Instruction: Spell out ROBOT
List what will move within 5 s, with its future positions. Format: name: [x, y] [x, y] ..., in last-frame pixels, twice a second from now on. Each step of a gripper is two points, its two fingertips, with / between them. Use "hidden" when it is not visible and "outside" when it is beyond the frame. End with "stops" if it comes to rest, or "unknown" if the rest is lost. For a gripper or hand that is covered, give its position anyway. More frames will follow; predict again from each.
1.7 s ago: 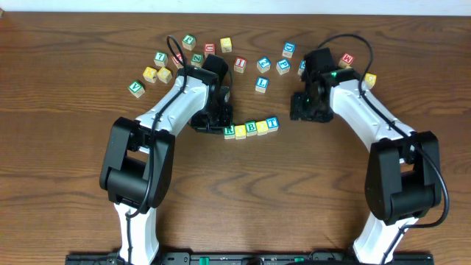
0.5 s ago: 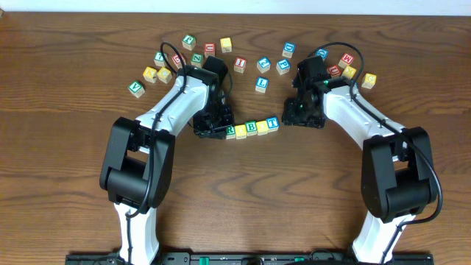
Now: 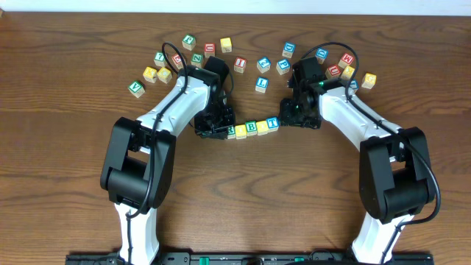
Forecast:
robot's left gripper: [225, 137]/[227, 137] [226, 136]/[227, 136] [225, 134]/[227, 134] [226, 129]/[227, 129] [226, 128]/[227, 127] [219, 124]/[222, 124] [185, 98]/[187, 97] [119, 78]/[122, 77] [118, 81]/[122, 79] stops
robot's right gripper: [280, 119]/[295, 121] [280, 124]/[294, 125] [278, 125]/[292, 127] [278, 122]/[292, 125] [279, 122]/[291, 124] [279, 121]/[292, 124] [284, 101]/[287, 102] [253, 97]/[253, 97] [244, 105]/[244, 105] [247, 107]/[247, 107] [247, 111]/[247, 111]

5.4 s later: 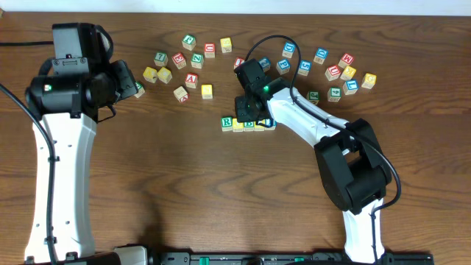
robot's right gripper: [247, 112]/[247, 112] [242, 95]/[242, 95] [224, 105]/[224, 105] [225, 109]/[225, 109] [226, 112]/[226, 112] [227, 113]/[227, 113] [228, 104]/[228, 104] [284, 105]/[284, 105] [284, 121]/[284, 121] [276, 123]/[276, 123] [282, 117]/[282, 117]

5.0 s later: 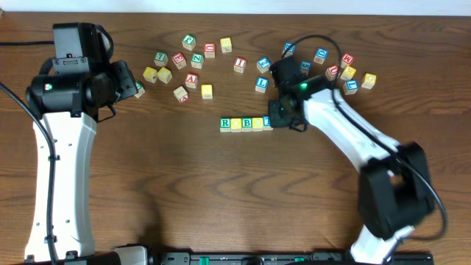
robot's left gripper: [116, 85]/[127, 81] [102, 90]/[142, 76] stops
robot's right gripper: [282, 117]/[282, 117] [281, 109]/[298, 107] [285, 109]/[327, 103] [314, 119]/[361, 114] [319, 117]/[366, 113] [347, 97]/[395, 98] [350, 127]/[394, 127] [341, 145]/[382, 144] [336, 150]/[375, 149] stops

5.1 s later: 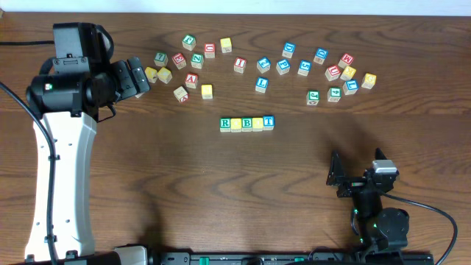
robot's left gripper: [102, 90]/[142, 76] [82, 77]/[128, 65] [96, 129]/[140, 122] [101, 149]/[143, 141] [107, 155]/[147, 149] stops

